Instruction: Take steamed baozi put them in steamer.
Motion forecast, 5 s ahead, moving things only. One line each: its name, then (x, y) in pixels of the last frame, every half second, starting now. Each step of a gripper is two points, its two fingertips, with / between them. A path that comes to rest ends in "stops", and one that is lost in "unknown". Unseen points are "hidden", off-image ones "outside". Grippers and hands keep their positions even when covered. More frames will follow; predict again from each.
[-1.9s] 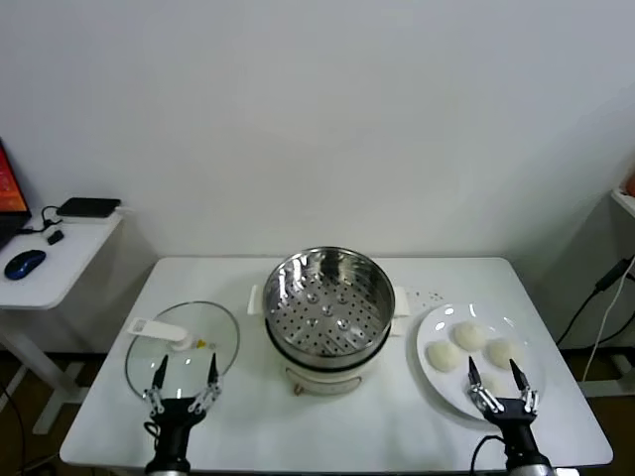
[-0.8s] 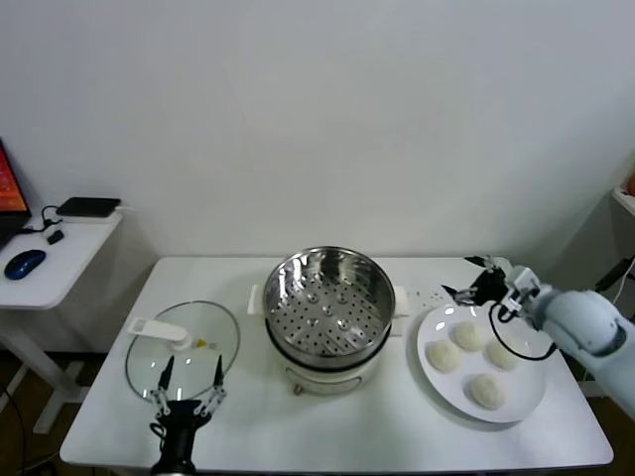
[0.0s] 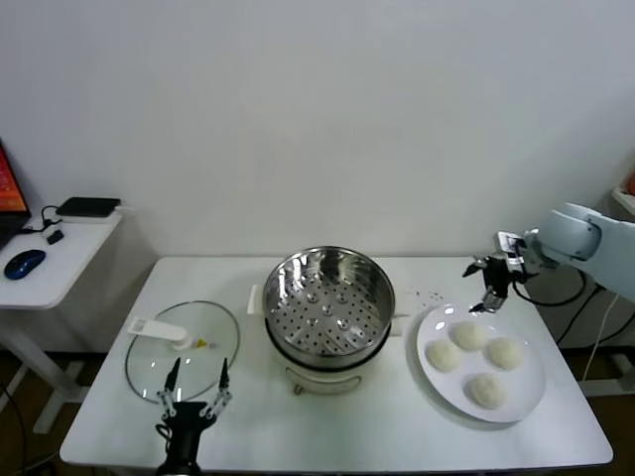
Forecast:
white steamed baozi: (470, 336) (470, 336) (470, 336) (468, 336) (467, 333) (466, 325) (443, 281) (379, 242) (332, 265) (324, 279) (323, 281)
robot's left gripper: (179, 353)/(225, 353) (179, 356)/(224, 356) (176, 359)/(221, 359) (175, 360)/(220, 361) (174, 359)/(219, 360) (171, 359)/(217, 360) (169, 355)/(215, 355) (165, 352)/(211, 353) (158, 354)/(206, 353) stops
robot's right gripper: (470, 279)/(476, 314) (471, 305)/(482, 339) (474, 310)/(485, 342) (471, 313)/(481, 345) (469, 317)/(477, 344) (469, 315)/(476, 336) (440, 257)/(449, 278) (357, 224)/(377, 245) (315, 260)/(339, 270) (313, 269)/(336, 276) (313, 259)/(347, 269)

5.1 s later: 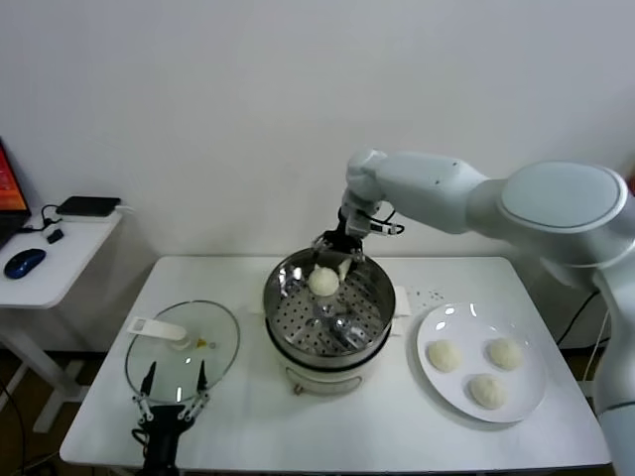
white steamed baozi: (443, 355) (443, 355) (443, 355) (442, 355) (441, 354) (440, 354) (440, 329) (409, 279) (339, 266) (304, 288) (303, 296)
robot's right gripper: (316, 257)/(351, 269) (365, 242)/(399, 268) (435, 271)/(453, 306) (457, 317)/(468, 352) (448, 334)/(457, 369) (443, 338)/(449, 363) (442, 317)/(449, 339) (419, 257)/(424, 281) (327, 253)/(328, 278) (308, 280)/(308, 304) (307, 289)/(306, 312)

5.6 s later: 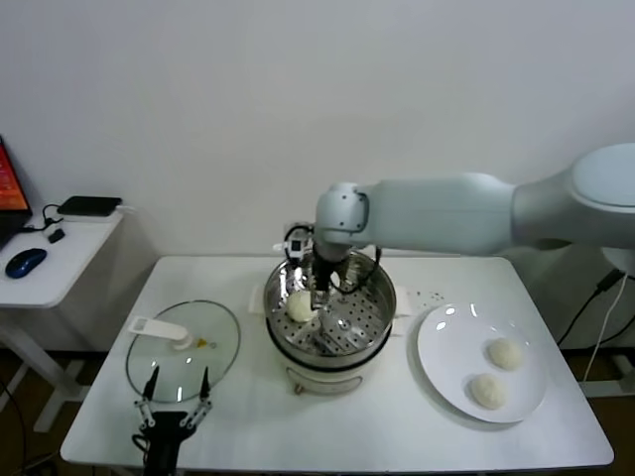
white steamed baozi: (487, 391) (487, 391) (487, 391) (487, 390) (486, 388) (485, 386) (476, 356) (428, 320) (356, 293) (331, 328) (322, 334)
robot's left gripper: (158, 361)/(206, 361) (158, 365)/(206, 367) (159, 369)/(207, 370) (160, 370)/(208, 372) (161, 372)/(209, 374) (161, 373)/(208, 374) (161, 373)/(209, 375) (162, 370)/(210, 373) (159, 373)/(207, 374) (155, 373)/(204, 374) (154, 374)/(202, 374)
robot's right gripper: (322, 270)/(320, 305) (415, 261)/(424, 297) (493, 319)/(511, 359) (495, 359)/(511, 400) (489, 365)/(503, 404) (485, 369)/(496, 402) (476, 351)/(488, 380) (428, 273)/(445, 303) (346, 278)/(374, 301) (317, 317)/(348, 330) (307, 323)/(340, 333)

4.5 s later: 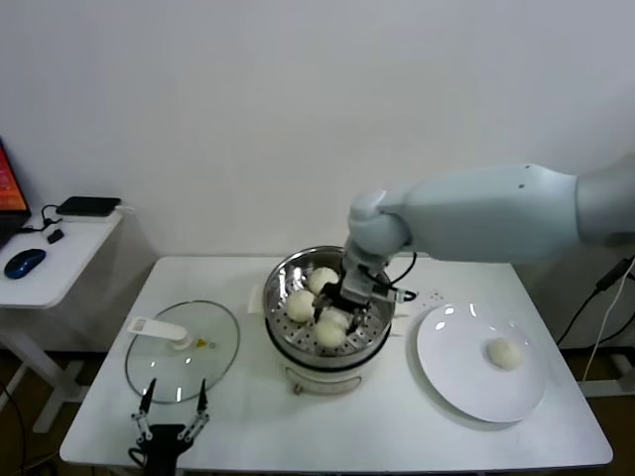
white steamed baozi: (504, 353) (504, 353) (504, 353) (504, 353) (503, 353) (502, 353) (501, 353) (504, 351) (493, 318) (435, 268) (371, 279)
robot's right gripper: (317, 317)/(348, 330) (307, 323)/(340, 333) (322, 298)/(360, 316) (423, 264)/(449, 295) (491, 299)/(511, 333) (508, 330)/(525, 364) (503, 328)/(517, 362) (506, 337)/(515, 358) (496, 307)/(506, 328) (443, 254)/(452, 277) (378, 261)/(384, 284)

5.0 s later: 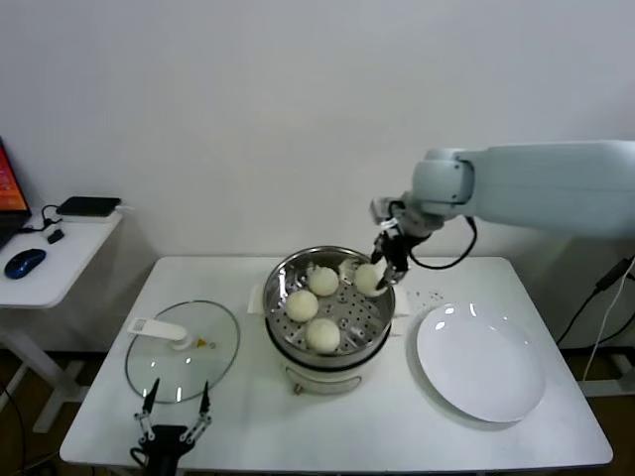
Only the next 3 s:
white steamed baozi: (371, 279) (355, 300) stops
robot's right gripper: (378, 261)/(384, 284) (360, 284)/(365, 307) (359, 284)/(365, 317) (376, 258)/(378, 296) (385, 239)/(368, 274) (373, 210)/(343, 240) (433, 301)/(397, 313)

